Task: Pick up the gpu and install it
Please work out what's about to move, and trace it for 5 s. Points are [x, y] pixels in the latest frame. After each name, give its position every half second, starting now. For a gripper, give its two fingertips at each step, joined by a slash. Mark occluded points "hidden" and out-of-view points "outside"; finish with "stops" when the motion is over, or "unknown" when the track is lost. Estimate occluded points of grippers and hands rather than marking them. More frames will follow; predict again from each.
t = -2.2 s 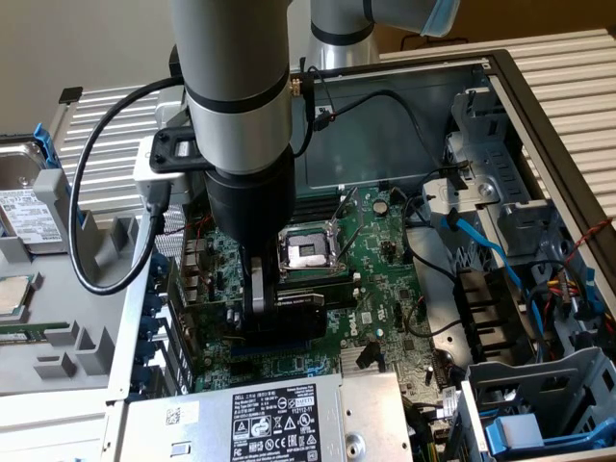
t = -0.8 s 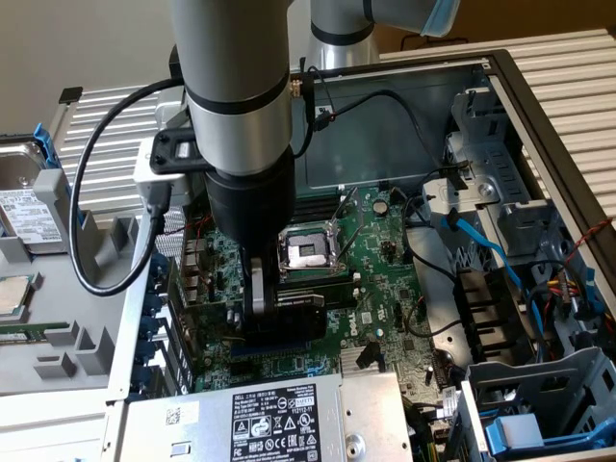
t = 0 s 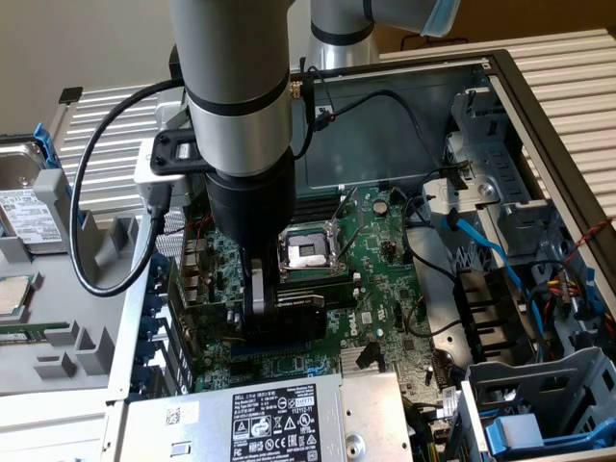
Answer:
black robot gripper: [260, 327]/[259, 314] [260, 328]/[259, 314] [260, 329]/[259, 315] [261, 329]/[260, 316] [261, 330]/[260, 317] [261, 331]/[260, 317] [261, 331]/[260, 318] [261, 331]/[260, 318] [261, 331]/[260, 318] [261, 332]/[260, 318] [262, 343]/[259, 308]

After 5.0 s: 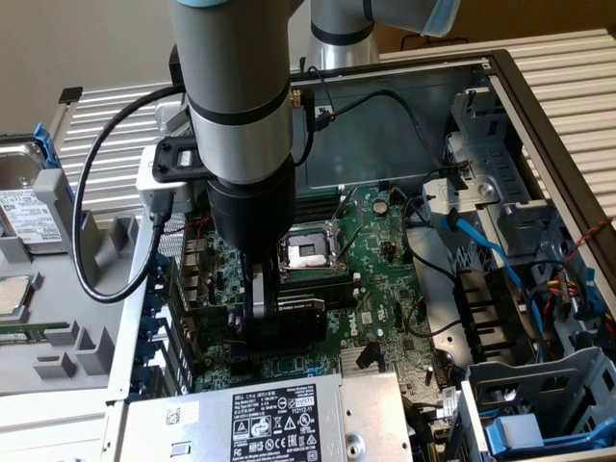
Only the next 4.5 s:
black robot gripper: [262, 343]/[259, 308] [262, 342]/[258, 299] [261, 336]/[257, 288] [260, 322]/[256, 275] [260, 316]/[255, 269] [259, 314]/[254, 267] [258, 309]/[255, 271] [258, 303]/[255, 277] [257, 297]/[256, 282] [257, 293]/[256, 287]

